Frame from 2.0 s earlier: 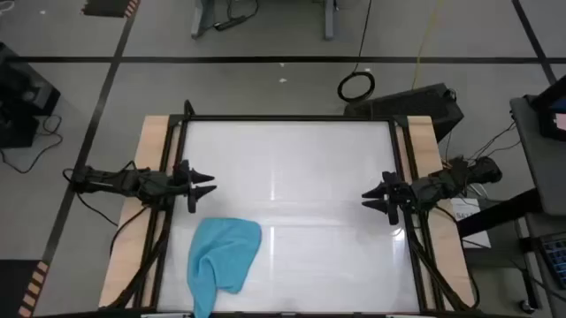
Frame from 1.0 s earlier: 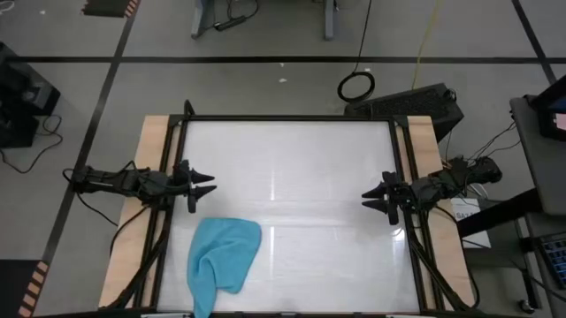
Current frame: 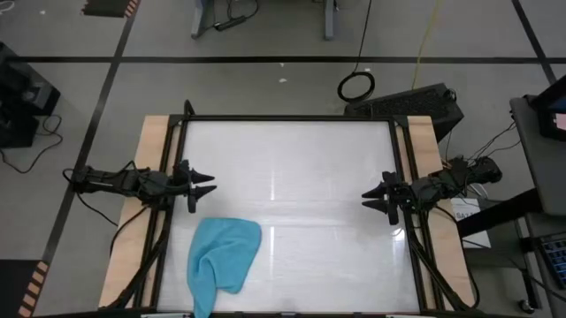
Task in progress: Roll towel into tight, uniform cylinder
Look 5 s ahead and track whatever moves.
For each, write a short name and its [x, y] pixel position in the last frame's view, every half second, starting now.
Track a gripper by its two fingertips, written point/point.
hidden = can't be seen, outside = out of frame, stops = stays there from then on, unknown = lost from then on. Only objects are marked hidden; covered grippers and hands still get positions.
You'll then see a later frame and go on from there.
robot's left gripper: [215, 179]/[217, 187] [215, 179]/[217, 187] [215, 179]/[217, 187] [215, 179]/[217, 187] [215, 178]/[217, 187] [215, 179]/[217, 187] [215, 179]/[217, 187] [215, 178]/[217, 186] [215, 176]/[217, 186] [214, 166]/[214, 174] [202, 167]/[198, 177]

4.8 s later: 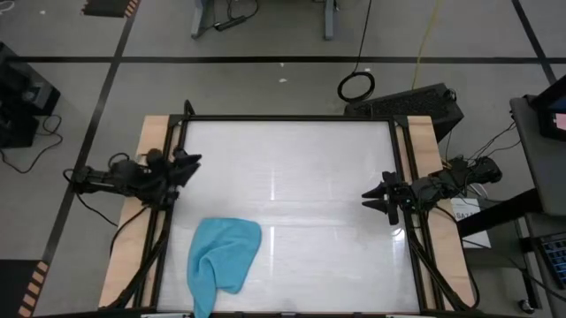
blue towel: [222, 259] [222, 259] [222, 259] [222, 259] [229, 258] [253, 250] [298, 221] [309, 202] stops
robot's left gripper: [202, 157]/[200, 165] [230, 187]/[228, 198] [252, 205]/[251, 216] [256, 218]/[254, 232] [258, 230]/[257, 231] [286, 223]/[286, 223] [308, 188]/[308, 188] [305, 176]/[305, 176] [310, 171]/[310, 172] stops
robot's right gripper: [362, 203]/[362, 197] [362, 203]/[362, 197] [362, 203]/[362, 197] [362, 203]/[362, 197] [362, 203]/[362, 197] [362, 203]/[362, 197] [362, 202]/[362, 196] [360, 195]/[360, 187] [350, 200]/[352, 187] [335, 202]/[338, 188] [326, 213]/[327, 199]

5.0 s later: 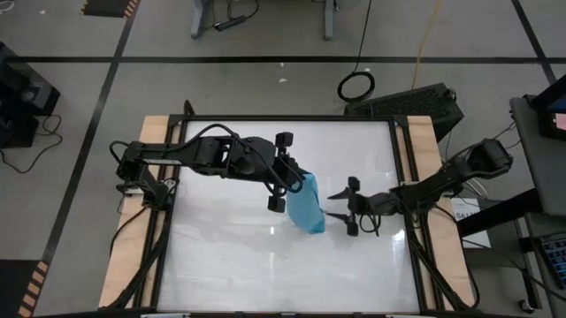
blue towel: [305, 204] [305, 205] [302, 210] [302, 218] [308, 227] [309, 226] [307, 233] [304, 236] [300, 206] [303, 172] [301, 174]
robot's left gripper: [311, 174]/[311, 174] [312, 174]/[311, 174] [299, 183]/[299, 183] [274, 192]/[274, 192] [264, 197]/[264, 197] [266, 196]/[266, 196] [266, 205]/[266, 205] [261, 217]/[261, 217] [260, 166]/[260, 166] [267, 146]/[267, 146] [265, 150]/[265, 150]
robot's right gripper: [326, 213]/[327, 199] [319, 216]/[319, 204] [316, 212]/[316, 211] [328, 220]/[328, 220] [353, 234]/[353, 234] [350, 237]/[350, 236] [348, 243]/[348, 243] [362, 238]/[362, 238] [352, 186]/[352, 186] [357, 155]/[357, 155] [351, 162]/[351, 162]

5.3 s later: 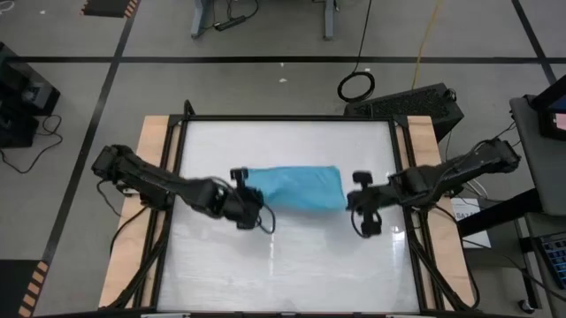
blue towel: [295, 187] [294, 200] [292, 202] [291, 203] [291, 202] [292, 199] stops
robot's left gripper: [259, 192]/[259, 193] [257, 230]/[257, 230] [252, 213]/[252, 213] [253, 199]/[253, 200] [251, 200]/[251, 200] [249, 194]/[249, 194] [250, 190]/[250, 190] [247, 186]/[252, 192] [242, 183]/[249, 191] [251, 183]/[257, 191] [246, 182]/[251, 190]
robot's right gripper: [347, 210]/[347, 210] [347, 240]/[347, 240] [336, 208]/[336, 208] [334, 185]/[334, 185] [331, 181]/[331, 181] [330, 179]/[330, 179] [333, 175]/[333, 175] [333, 178]/[335, 173] [333, 178]/[337, 167] [330, 189]/[332, 180] [331, 198]/[333, 190]

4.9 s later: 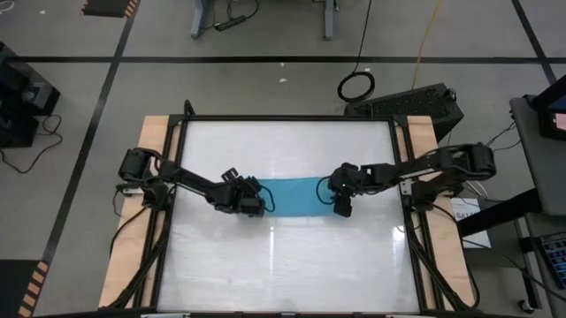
robot's left gripper: [246, 182]/[252, 190] [253, 184]/[258, 192] [261, 203]/[264, 212] [266, 179]/[265, 188] [282, 176]/[283, 186] [289, 208]/[290, 219] [287, 196]/[287, 206] [287, 191]/[285, 202] [280, 231]/[275, 240] [280, 236]/[274, 244] [278, 241]/[272, 250]
robot's right gripper: [331, 198]/[333, 190] [330, 195]/[332, 187] [332, 199]/[333, 191] [323, 236]/[324, 229] [321, 239]/[319, 229] [322, 219]/[320, 210] [321, 244]/[319, 235] [308, 250]/[306, 241] [320, 261]/[315, 252] [311, 258]/[306, 249] [305, 254]/[302, 246]

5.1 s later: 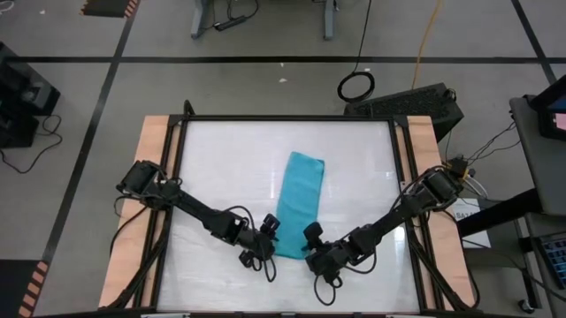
blue towel: [298, 205] [297, 206] [297, 206] [298, 205] [299, 205] [303, 208] [306, 215] stops
robot's left gripper: [278, 241]/[272, 250] [275, 244]/[269, 252] [279, 249]/[273, 258] [281, 253]/[275, 262] [280, 253]/[279, 254] [284, 254]/[284, 254] [288, 264]/[288, 264] [289, 260]/[289, 260] [292, 255]/[292, 255] [294, 250]/[294, 251] [293, 250]/[293, 250]
robot's right gripper: [305, 253]/[302, 245] [306, 249]/[306, 248] [306, 246]/[306, 246] [305, 245]/[305, 245] [308, 247]/[308, 247] [316, 258]/[316, 258] [320, 263]/[320, 262] [326, 269]/[325, 261] [326, 272]/[323, 258] [318, 268]/[318, 256] [318, 260]/[318, 259]

